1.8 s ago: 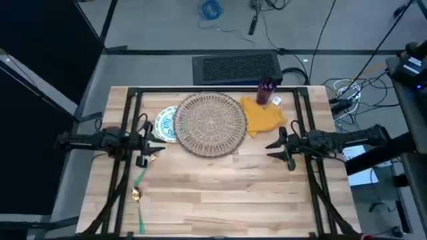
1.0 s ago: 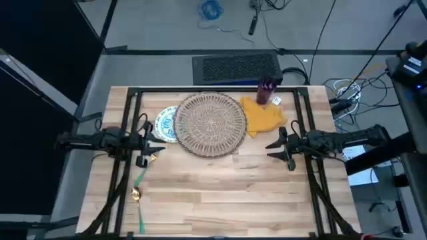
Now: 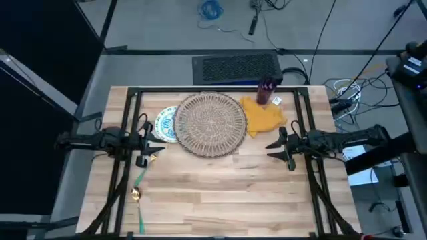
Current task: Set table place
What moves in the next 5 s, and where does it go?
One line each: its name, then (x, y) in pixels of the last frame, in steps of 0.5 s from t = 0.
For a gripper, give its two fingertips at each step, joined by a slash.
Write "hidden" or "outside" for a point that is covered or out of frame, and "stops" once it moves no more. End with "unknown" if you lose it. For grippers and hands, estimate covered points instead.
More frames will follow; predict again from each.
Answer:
left gripper: (166, 148)/(167, 142) (166, 147)/(167, 142) (166, 147)/(166, 141) (161, 137)/(162, 132) (148, 117)/(149, 112) (145, 99)/(145, 92) (154, 85)/(153, 78) (168, 74)/(164, 69) (175, 80)/(173, 75) (181, 91)/(182, 85) (186, 102)/(190, 95)
right gripper: (265, 147)/(266, 155) (265, 147)/(266, 154) (265, 146)/(267, 154) (272, 140)/(273, 148) (284, 124)/(284, 133) (281, 109)/(278, 118) (257, 107)/(254, 116) (224, 113)/(222, 121) (221, 122)/(221, 129) (227, 130)/(228, 138) (232, 139)/(234, 146)

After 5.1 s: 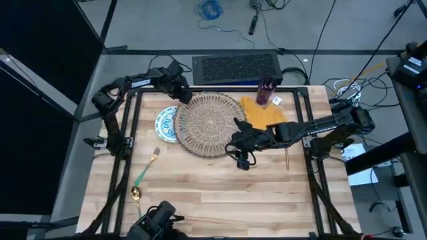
round woven placemat: (210, 125) (213, 126) (217, 129) (221, 138) (225, 148) (228, 156) (229, 156) (224, 169) (219, 182) (218, 186) (218, 186)
yellow cloth napkin: (262, 116) (264, 117) (267, 118) (269, 119) (271, 120) stops
left gripper: (187, 104)/(191, 97) (189, 106)/(193, 99) (190, 108)/(195, 101) (192, 117)/(197, 110) (195, 127)/(199, 121) (199, 137)/(202, 132) (205, 148)/(207, 143) (202, 165)/(204, 161) (198, 180)/(200, 176) (194, 162)/(197, 157) (187, 125)/(190, 121)
right gripper: (234, 141)/(236, 148) (234, 140)/(236, 147) (234, 141)/(236, 147) (237, 142)/(239, 148) (241, 144)/(242, 149) (245, 146)/(246, 151) (244, 141)/(244, 147) (248, 134)/(245, 140) (250, 132)/(247, 138) (247, 134)/(244, 141) (227, 136)/(225, 143)

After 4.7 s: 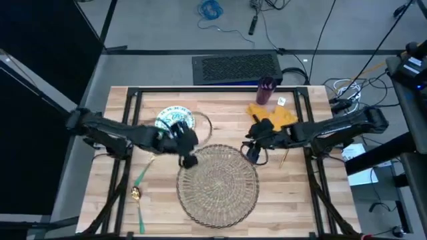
left gripper: (193, 147)/(195, 141) (183, 111)/(186, 107) (176, 116)/(178, 109) (169, 120)/(171, 110) (167, 121)/(169, 111) (167, 122)/(169, 112) (167, 123)/(168, 114) (166, 123)/(167, 116) (164, 126)/(165, 120) (165, 127)/(167, 121) (167, 128)/(169, 122)
right gripper: (245, 136)/(242, 143) (216, 137)/(215, 143) (202, 132)/(201, 137) (191, 128)/(190, 130) (191, 125)/(190, 127) (189, 127)/(188, 131) stops

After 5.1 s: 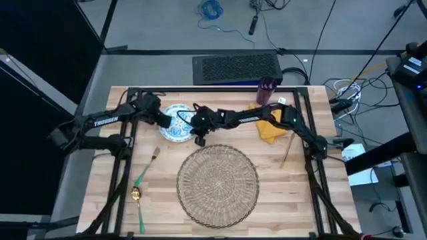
blue and white patterned plate: (178, 123) (181, 122) (184, 125) (187, 128) (185, 129) (184, 129) (183, 130) (185, 131) (189, 131) stops
right gripper: (191, 130)/(190, 133) (191, 130)/(190, 133) (192, 126)/(192, 129) (200, 115)/(202, 121) (197, 120)/(201, 124) (196, 118)/(200, 123) (197, 117)/(200, 123) (197, 116)/(199, 123) (197, 104)/(195, 111) (203, 104)/(200, 110) (208, 111)/(205, 118)

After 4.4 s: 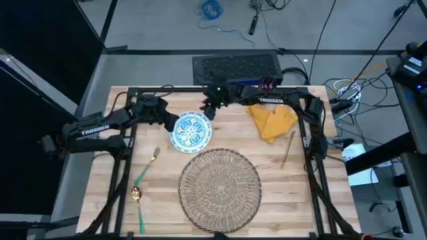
blue and white patterned plate: (191, 132) (191, 133) (191, 135) (191, 135) (191, 135) (193, 137) (193, 137) (192, 136) (193, 132) (195, 129) (207, 130)
left gripper: (171, 132)/(176, 122) (171, 133)/(177, 122) (170, 134)/(177, 122) (170, 135)/(177, 122) (171, 135)/(180, 121) (173, 135)/(184, 119) (174, 135)/(185, 119) (174, 133)/(185, 118) (174, 128)/(184, 111) (173, 116)/(182, 105) (175, 97)/(179, 101)
right gripper: (202, 102)/(199, 109) (207, 110)/(204, 117) (213, 118)/(209, 125) (211, 118)/(208, 126) (211, 117)/(207, 125) (208, 117)/(206, 125) (204, 125)/(198, 130) (202, 128)/(198, 130) (203, 125)/(199, 126) (205, 123)/(202, 123) (218, 123)/(215, 123)

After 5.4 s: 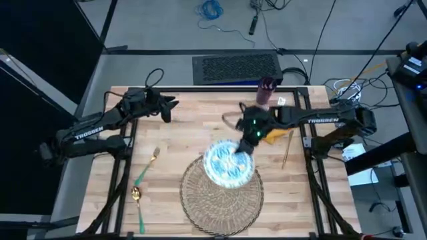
blue and white patterned plate: (229, 164) (229, 191) (228, 197) (224, 201) (225, 201) (223, 200) (221, 199) stops
left gripper: (175, 97)/(179, 102) (176, 98)/(180, 103) (177, 98)/(180, 103) (177, 99)/(180, 104) (177, 99)/(180, 104) (177, 99)/(180, 104) (177, 99)/(180, 104) (177, 99)/(180, 104) (177, 104)/(180, 108) (180, 109)/(182, 113) (182, 109)/(184, 113)
right gripper: (237, 153)/(234, 153) (237, 181)/(235, 181) (236, 188)/(233, 188) (232, 191)/(229, 191) (231, 192)/(228, 192) (229, 191)/(225, 190) (230, 188)/(223, 185) (232, 184)/(223, 178) (237, 173)/(227, 164) (249, 152)/(240, 149) (257, 135)/(253, 144)

